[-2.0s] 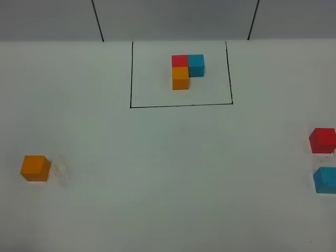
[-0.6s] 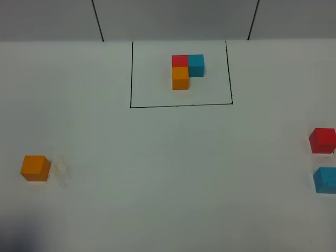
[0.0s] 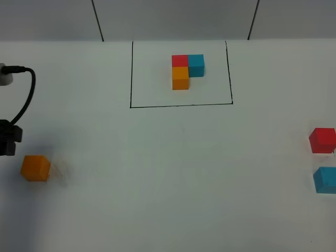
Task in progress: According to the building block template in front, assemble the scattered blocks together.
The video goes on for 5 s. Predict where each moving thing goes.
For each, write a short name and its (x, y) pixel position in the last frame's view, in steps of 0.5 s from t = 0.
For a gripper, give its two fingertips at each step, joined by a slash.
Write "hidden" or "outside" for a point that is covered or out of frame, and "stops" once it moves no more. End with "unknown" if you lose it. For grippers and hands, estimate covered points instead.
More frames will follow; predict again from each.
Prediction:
orange cube: (36, 168) (36, 168) (37, 160) (40, 150) (59, 145) (132, 159) (159, 171) (161, 180) stops
left gripper: (10, 154)/(0, 156) (33, 155)/(0, 157) (42, 152)/(9, 153) (48, 147)/(19, 147) (69, 149)/(47, 144) (136, 170)/(129, 153) (162, 184)/(161, 163) (166, 192)/(165, 169) (174, 193)/(173, 161) (114, 146)/(116, 90) outside

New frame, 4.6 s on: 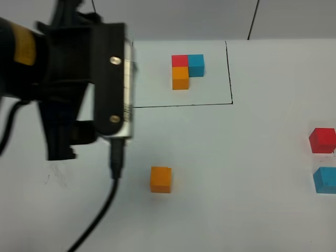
right gripper: outside outside outside outside outside outside outside outside outside (335, 133)/(335, 133) (322, 132)/(335, 132)

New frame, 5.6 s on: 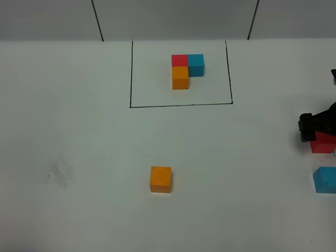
red cube: (323, 141) (323, 139) (320, 110) (226, 106) (178, 128) (171, 141) (164, 154) (162, 159) stops
right gripper: (307, 141)/(335, 141) (311, 145)/(335, 144) (309, 116)/(333, 115) (215, 111)/(239, 110) (165, 132)/(191, 132) (159, 143)/(184, 143) (152, 155)/(177, 154) (148, 158)/(175, 157) (145, 157)/(178, 155) (143, 155)/(181, 153) outside

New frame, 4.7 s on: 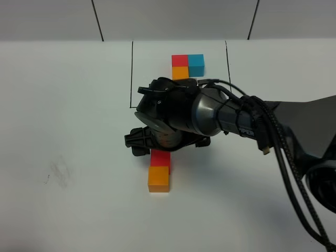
right gripper: (142, 154)/(182, 152) outside outside outside (325, 162)/(335, 162) (314, 170)/(335, 170) (307, 179)/(335, 179) (295, 173)/(321, 169) (281, 160)/(300, 149) (257, 154)/(270, 139) (221, 157)/(227, 141)

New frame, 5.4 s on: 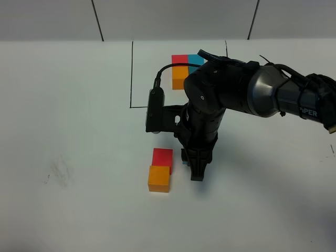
blue cube: (192, 152) (188, 153) (184, 157) (182, 160) stops
right gripper: (188, 160)/(190, 142) (184, 161)/(186, 142) (181, 165)/(182, 147) (179, 168)/(180, 150) (178, 170)/(180, 151) (206, 164)/(199, 145) (251, 152)/(232, 134) outside outside outside outside

